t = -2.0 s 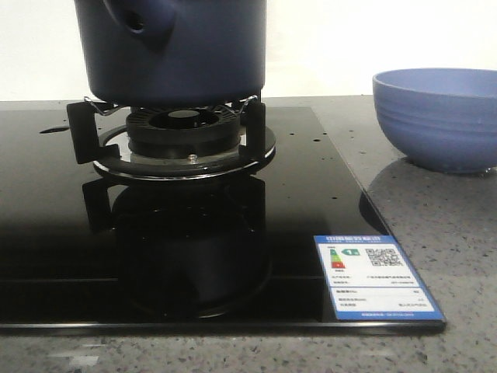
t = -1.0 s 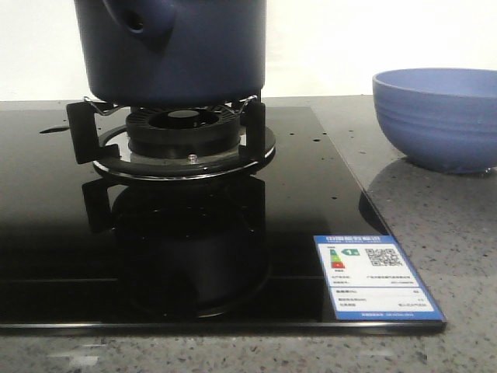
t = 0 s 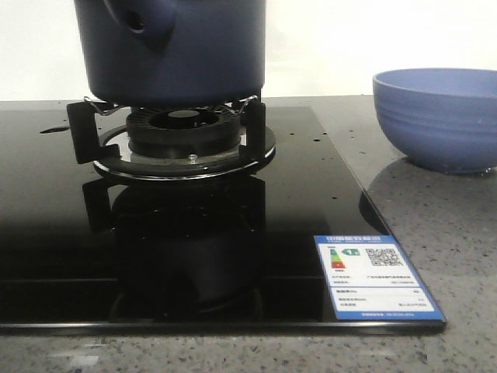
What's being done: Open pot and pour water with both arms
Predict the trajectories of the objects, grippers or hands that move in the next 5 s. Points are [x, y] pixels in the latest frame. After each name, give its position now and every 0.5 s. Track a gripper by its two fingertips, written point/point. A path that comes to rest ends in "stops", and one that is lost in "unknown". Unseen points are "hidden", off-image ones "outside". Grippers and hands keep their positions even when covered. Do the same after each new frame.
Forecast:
light blue ribbed bowl: [450, 120] [450, 120] [450, 120] [451, 120] [440, 31] hidden hidden hidden hidden hidden hidden

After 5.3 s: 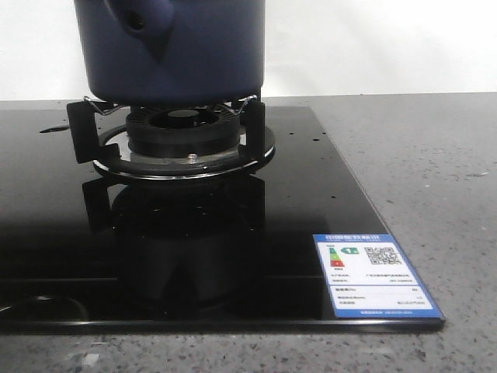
light blue ribbed bowl: hidden hidden hidden [435, 4] [432, 88] [431, 113] stops
right black gripper: outside outside outside outside [491, 103]/[495, 107] [486, 85]/[495, 89] [482, 72]/[495, 75] outside outside outside outside

